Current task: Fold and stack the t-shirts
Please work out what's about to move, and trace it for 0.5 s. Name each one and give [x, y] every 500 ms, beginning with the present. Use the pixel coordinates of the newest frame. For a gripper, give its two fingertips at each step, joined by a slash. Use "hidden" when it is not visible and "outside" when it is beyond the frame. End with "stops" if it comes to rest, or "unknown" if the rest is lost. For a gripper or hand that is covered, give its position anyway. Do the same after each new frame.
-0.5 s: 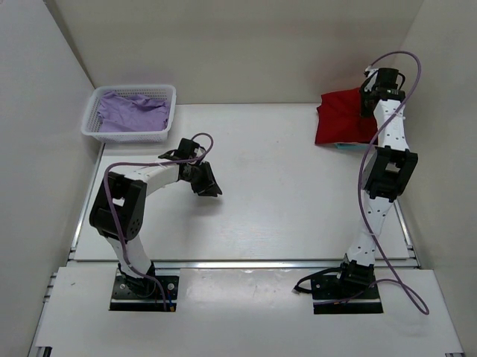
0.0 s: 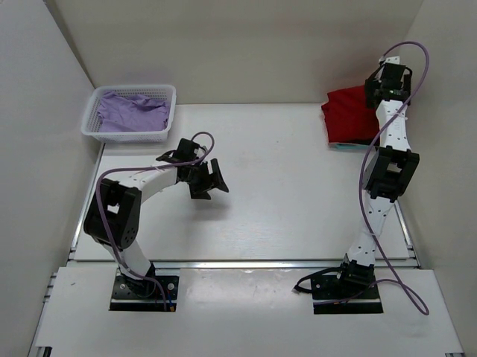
robot's right gripper: [378, 104]/[402, 102] [356, 106]/[387, 110]

